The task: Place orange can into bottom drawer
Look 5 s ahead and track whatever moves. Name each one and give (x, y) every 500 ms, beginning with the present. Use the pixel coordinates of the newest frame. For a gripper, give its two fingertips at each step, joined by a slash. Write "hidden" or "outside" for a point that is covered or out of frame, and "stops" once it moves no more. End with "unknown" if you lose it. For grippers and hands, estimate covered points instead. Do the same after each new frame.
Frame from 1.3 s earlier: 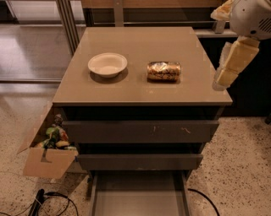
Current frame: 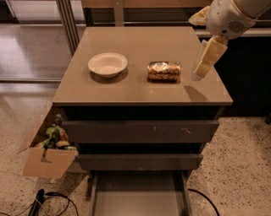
orange can: (164, 71) (164, 71) (164, 71) (164, 71) (164, 71) (163, 71) (160, 72) (158, 72) (158, 73) (163, 73) (176, 76)
robot gripper: (195, 78)/(189, 21) (186, 78)/(182, 25) (181, 80)/(180, 33) (176, 83)/(178, 42) (172, 88)/(173, 50) (169, 90)/(169, 58) (165, 86)/(166, 65) (164, 85)/(166, 67) (164, 85)/(166, 67) (169, 86)/(170, 68) (182, 89)/(183, 69)

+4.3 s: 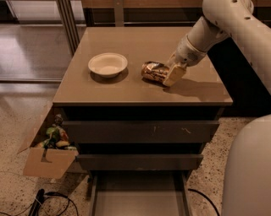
orange can: (158, 73) (171, 75) (184, 77) (195, 87) (201, 110) (198, 120) (191, 150) (178, 174) (166, 184) (164, 184) (160, 183)
robot gripper: (164, 85)/(166, 67) (177, 88)/(179, 68) (190, 92)/(192, 70) (201, 102)/(203, 78) (205, 127)/(208, 101) (202, 137)/(205, 112) (196, 167)/(197, 141) (185, 192)/(184, 165) (173, 201)/(172, 175) (170, 200)/(170, 175) (165, 198)/(166, 175)

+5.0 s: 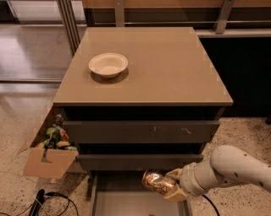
orange can: (160, 183) (155, 183) (152, 184) (148, 191) (146, 200) (145, 198) stops
robot gripper: (165, 198)/(166, 175) (159, 197)/(160, 176) (156, 197)/(158, 177) (152, 204)/(153, 185) (149, 212)/(152, 193) (148, 211)/(150, 192) (147, 208)/(149, 192) (146, 208)/(149, 192) (146, 208)/(149, 191) stops

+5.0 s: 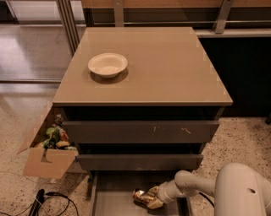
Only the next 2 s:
orange can: (144, 197) (145, 200) (145, 203) (146, 205) (146, 207)
robot gripper: (148, 206)/(149, 191) (149, 209)/(149, 193) (150, 212)/(149, 197) (153, 214)/(150, 192) (156, 214)/(152, 188)

